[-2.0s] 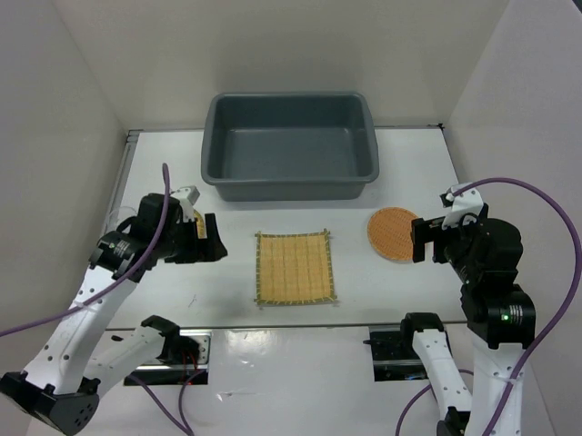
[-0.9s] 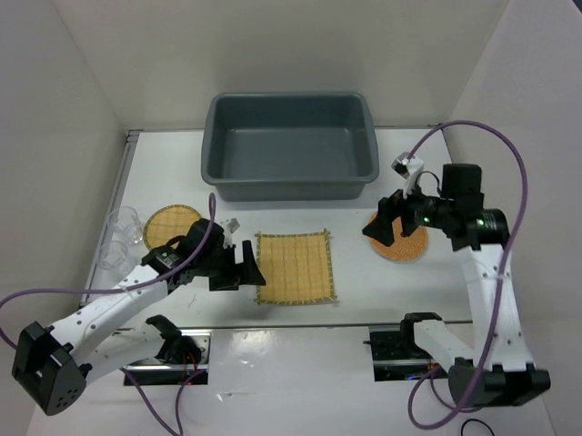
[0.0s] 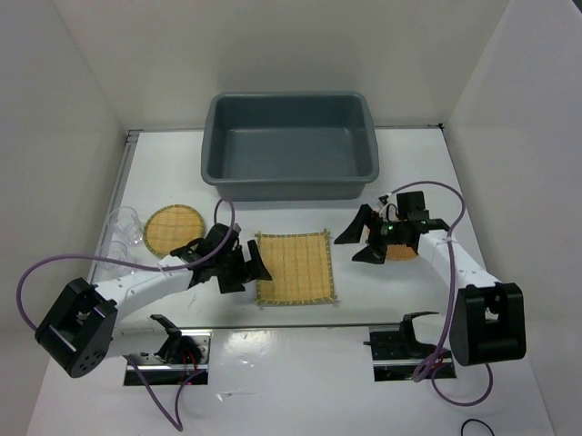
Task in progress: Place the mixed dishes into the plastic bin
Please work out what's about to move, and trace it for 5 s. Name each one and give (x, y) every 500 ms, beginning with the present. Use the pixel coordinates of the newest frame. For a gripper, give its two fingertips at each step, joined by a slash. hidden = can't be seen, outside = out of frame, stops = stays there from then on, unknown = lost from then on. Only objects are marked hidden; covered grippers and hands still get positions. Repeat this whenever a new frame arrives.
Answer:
square bamboo mat: (295, 268) (295, 268) (293, 259) (290, 250) (288, 240) (302, 178) (316, 139) (324, 133) (322, 145) (320, 152) (323, 161)
robot's left gripper: (245, 288)/(270, 278) (243, 291)/(266, 278) (258, 280)/(278, 268) (268, 275)/(280, 268) (267, 264)/(277, 258) (283, 193)/(292, 186) (300, 147)/(305, 141) (307, 133)/(309, 130) (308, 144)/(308, 144) (307, 153)/(307, 152) (302, 169)/(315, 152)
robot's right gripper: (335, 242)/(352, 257) (323, 252)/(343, 266) (308, 253)/(326, 263) (313, 258)/(321, 261) (313, 243)/(318, 244) (325, 178)/(330, 180) (326, 153)/(335, 160) (352, 145)/(362, 155) (371, 151)/(380, 162) (379, 167)/(386, 178) (390, 178)/(397, 194)

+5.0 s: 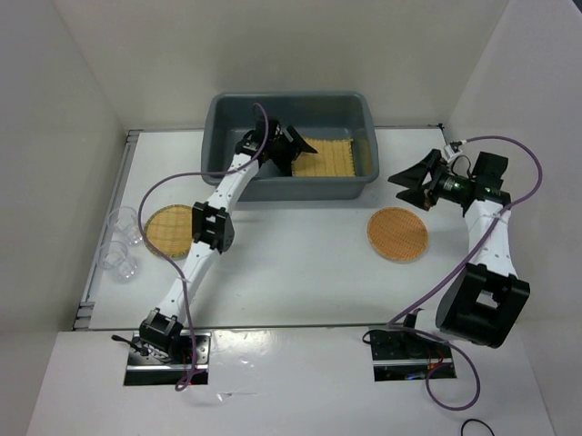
round orange woven plate: (397, 233) (397, 233) (397, 233) (397, 233) (389, 232) (397, 224) (411, 193) (385, 138) (335, 127) (318, 151) (319, 143)
robot's left gripper: (302, 169)/(315, 152) (287, 137)/(306, 119) (260, 126)/(286, 114) (242, 105)/(273, 97) (236, 121)/(268, 112) (223, 146)/(254, 137) (200, 180)/(224, 165) (196, 185)/(219, 169) (198, 194)/(220, 177) (196, 203)/(217, 185) (197, 204)/(217, 185)
robot's right gripper: (390, 178)/(398, 194) (421, 186)/(447, 196) (419, 234)/(441, 244) (423, 239)/(439, 250) (404, 245)/(409, 252) (407, 245)/(408, 246) (442, 216)/(443, 216) (422, 146)/(423, 146) (354, 140)/(355, 140) (339, 158)/(340, 158) (340, 151)/(341, 151)

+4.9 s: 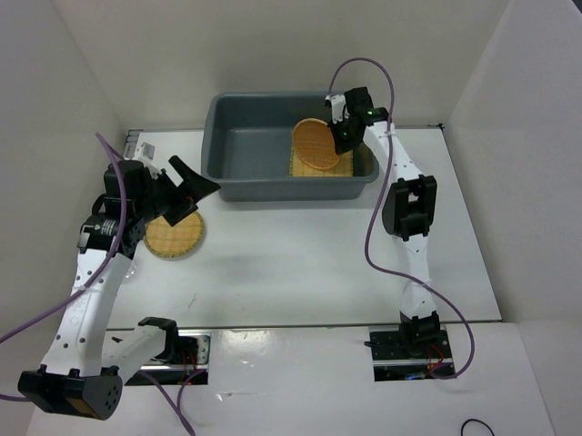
round orange woven plate: (317, 144) (326, 137) (325, 130) (318, 142) (313, 151) stops
robot's left gripper: (197, 205)/(218, 186) (198, 204)/(218, 185) (198, 204)/(218, 185) (197, 207)/(216, 187) (194, 209)/(213, 189) (195, 209)/(213, 189) (191, 226)/(210, 202) (175, 258)/(186, 228) (173, 273)/(179, 243) (178, 274)/(182, 245) (180, 260)/(183, 236)
robot's right gripper: (339, 153)/(340, 152) (345, 158)/(351, 155) (344, 151)/(346, 150) (339, 151)/(340, 151) (331, 175)/(332, 175) (329, 158)/(343, 163) (349, 120)/(366, 122) (363, 116)/(382, 115) (363, 130)/(383, 130) (366, 136)/(386, 135) (371, 140)/(393, 138)

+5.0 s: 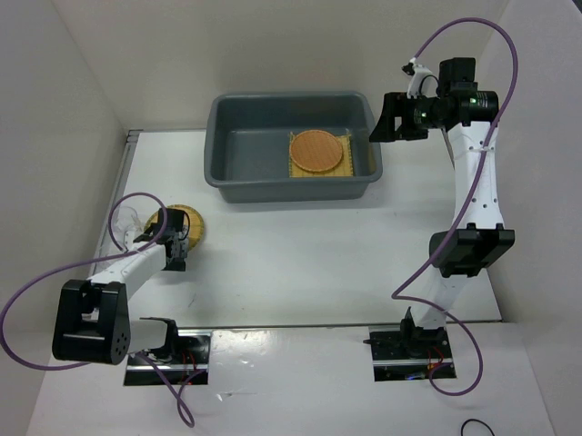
round yellow bamboo plate: (174, 231) (175, 229) (195, 227) (216, 233) (223, 240) (223, 240) (223, 240) (223, 240) (223, 240) (230, 232) (234, 228)
robot's left gripper: (180, 261)/(183, 235) (181, 257)/(183, 243) (188, 246)/(189, 244) (199, 260)/(199, 260) (195, 263)/(206, 242) (200, 276)/(205, 253) (199, 275)/(204, 252) (201, 270)/(210, 245) (206, 265)/(215, 241) (216, 254)/(223, 235) (222, 251)/(226, 243)

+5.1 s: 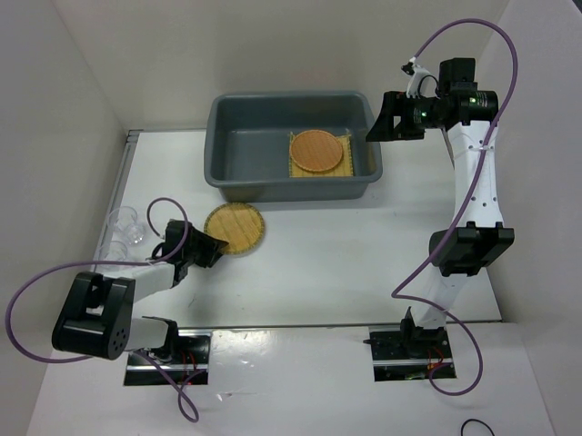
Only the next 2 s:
round yellow bamboo plate: (234, 228) (236, 226) (239, 223) (242, 217) (243, 213)
robot's left gripper: (222, 251)/(226, 242) (221, 238)/(226, 225) (224, 234)/(227, 227) (229, 230)/(230, 230) (232, 200)/(232, 200)
robot's right gripper: (367, 138)/(388, 138) (369, 138)/(390, 137) (371, 138)/(392, 137) (374, 134)/(395, 135) (393, 111)/(419, 105)

